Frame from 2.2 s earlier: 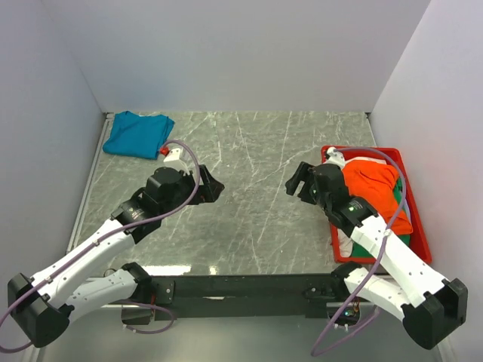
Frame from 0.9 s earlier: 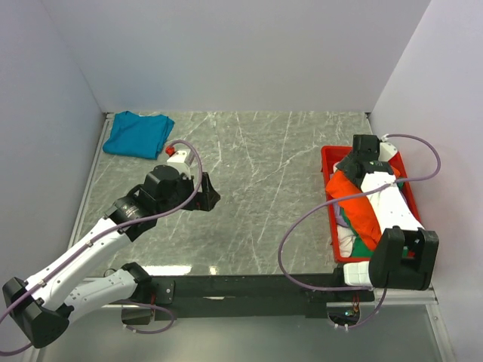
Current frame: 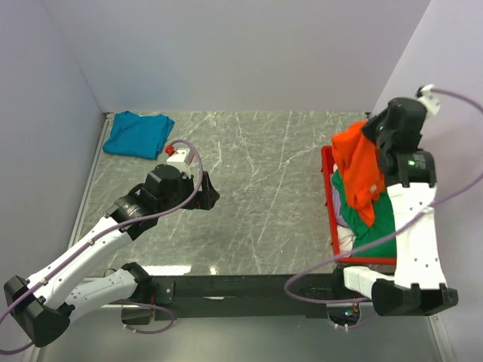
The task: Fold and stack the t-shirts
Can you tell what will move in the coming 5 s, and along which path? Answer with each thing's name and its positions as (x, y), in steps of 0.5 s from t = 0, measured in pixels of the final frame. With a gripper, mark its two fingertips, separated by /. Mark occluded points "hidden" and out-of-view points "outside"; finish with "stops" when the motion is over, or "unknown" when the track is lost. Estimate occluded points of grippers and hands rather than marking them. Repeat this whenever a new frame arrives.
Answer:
orange t-shirt: (361, 167) (298, 139) (249, 191) (248, 191) (248, 191) (240, 179) (229, 161) (221, 127) (219, 148) (226, 156) (226, 157)
robot's left gripper: (194, 192)/(218, 195) (185, 186)/(210, 184) (184, 196)/(204, 188) (184, 209)/(202, 198) (186, 200)/(199, 190) (175, 177)/(175, 177) (146, 133)/(146, 133) (137, 61)/(137, 61) (141, 133)/(146, 127) (149, 199)/(158, 186) (143, 180)/(149, 169)
robot's right gripper: (370, 121)/(370, 121) (311, 88)/(311, 88) (273, 190)/(284, 193) (252, 233)/(265, 234) (250, 232)/(265, 233) (268, 214)/(268, 214) (301, 151)/(301, 151) (299, 71)/(299, 71) (291, 138)/(300, 141) (283, 204)/(295, 209) (269, 210)/(280, 215)

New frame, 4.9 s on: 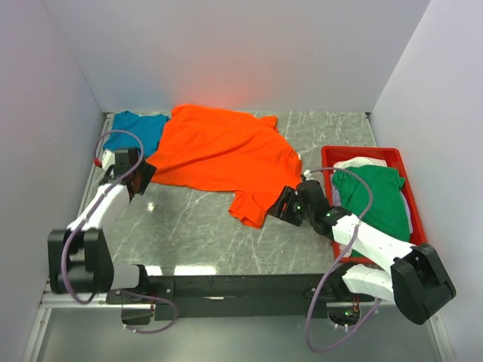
orange t-shirt: (226, 157) (226, 157) (226, 157) (226, 158) (226, 160) (226, 161) (226, 161) (227, 175) (228, 186) stops
robot's left gripper: (146, 183)/(153, 170) (142, 180)/(148, 171) (144, 170)/(144, 170) (143, 179)/(143, 179) (144, 181)/(144, 181) (145, 180)/(145, 180) (144, 186)/(144, 186) (142, 190)/(142, 190) (137, 204)/(141, 194) (139, 219)/(143, 209) (142, 212)/(143, 211)
robot's right gripper: (268, 211)/(279, 216) (279, 206)/(290, 212) (280, 207)/(290, 213) (297, 194)/(297, 194) (294, 193)/(303, 197) (260, 210)/(272, 210) (260, 219)/(262, 219) (268, 242)/(268, 242) (268, 257)/(276, 256) (282, 248)/(290, 250) (283, 257)/(292, 260)

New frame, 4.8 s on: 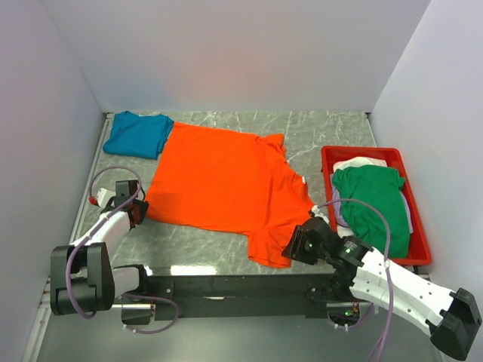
robot's left gripper: (141, 214)/(143, 209) (143, 211)/(143, 211) (139, 209)/(139, 209) (128, 207)/(128, 207) (136, 190)/(136, 190) (145, 181)/(145, 181) (145, 174)/(145, 174) (148, 173)/(149, 172) (149, 171)/(153, 166) (146, 173)/(154, 162) (142, 202)/(148, 189)
robot's right gripper: (282, 253)/(292, 256) (280, 257)/(288, 259) (287, 249)/(287, 249) (294, 257)/(294, 257) (282, 221)/(282, 221) (284, 201)/(284, 201) (289, 194)/(289, 194) (287, 184)/(287, 184) (285, 172)/(285, 172) (283, 172)/(283, 172) (289, 182)/(298, 186)

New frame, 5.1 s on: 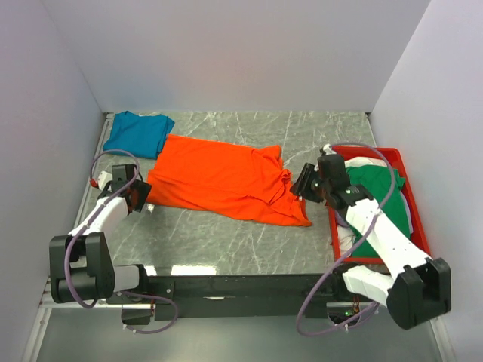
orange t-shirt: (225, 181) (225, 181) (225, 181) (224, 180) (220, 182) (220, 182) (219, 185) (217, 190) (216, 190) (216, 190) (216, 186)
robot's left gripper: (143, 202)/(148, 190) (147, 201)/(149, 197) (145, 198)/(145, 198) (141, 194)/(141, 194) (135, 194)/(135, 194) (134, 194)/(134, 194) (131, 198)/(131, 198) (132, 205)/(132, 205) (132, 203)/(132, 203) (133, 202)/(133, 202) (129, 194)/(129, 194)
robot's right gripper: (291, 189)/(300, 192) (294, 205)/(304, 208) (296, 215)/(305, 218) (301, 217)/(301, 217) (293, 216)/(301, 218) (296, 220)/(296, 220) (304, 213)/(304, 213) (293, 220)/(301, 223) (277, 238)/(286, 245) (291, 227)/(301, 237) (300, 214)/(300, 214)

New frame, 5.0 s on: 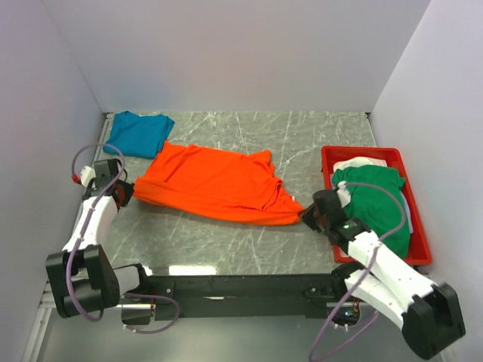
orange t-shirt: (216, 186) (205, 166) (209, 168) (218, 167) (227, 165) (231, 172) (230, 186) (231, 191) stops
robot's left gripper: (129, 193)/(129, 193) (103, 131)/(103, 131) (108, 104)/(108, 104) (120, 67)/(120, 67) (145, 149)/(145, 149) (141, 195)/(141, 195) (138, 218)/(138, 218) (129, 214)/(133, 202) (130, 200)/(136, 188) (132, 225)/(137, 212) (127, 228)/(132, 212)
robot's right gripper: (300, 214)/(300, 214) (325, 170)/(325, 170) (321, 134)/(321, 134) (315, 60)/(315, 60) (301, 161)/(301, 161) (303, 209)/(303, 209) (311, 226)/(311, 226) (306, 215)/(319, 228) (287, 191)/(303, 200) (273, 218)/(288, 226) (271, 229)/(286, 237)

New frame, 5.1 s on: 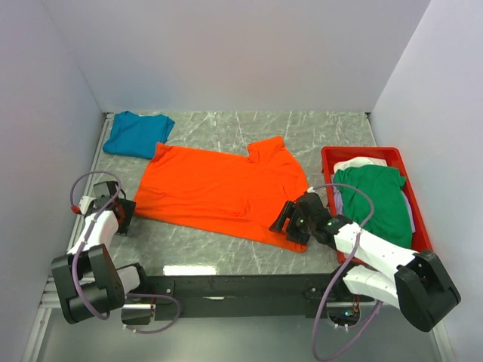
robot's left gripper: (126, 228)/(132, 211) (121, 229)/(127, 208) (111, 216)/(118, 196) (133, 165)/(144, 150) (150, 147)/(155, 141) (158, 145)/(163, 139) (161, 150)/(165, 146) (163, 148)/(163, 148) (164, 144)/(164, 144) (157, 147)/(160, 144) (157, 145)/(162, 140)
robot's right gripper: (271, 228)/(287, 237) (279, 224)/(294, 234) (284, 225)/(300, 235) (285, 205)/(302, 215) (278, 171)/(294, 179) (276, 174)/(291, 182) (276, 170)/(290, 178) (275, 151)/(288, 159) (276, 140)/(288, 147) (276, 135)/(284, 141) (274, 137)/(282, 142)

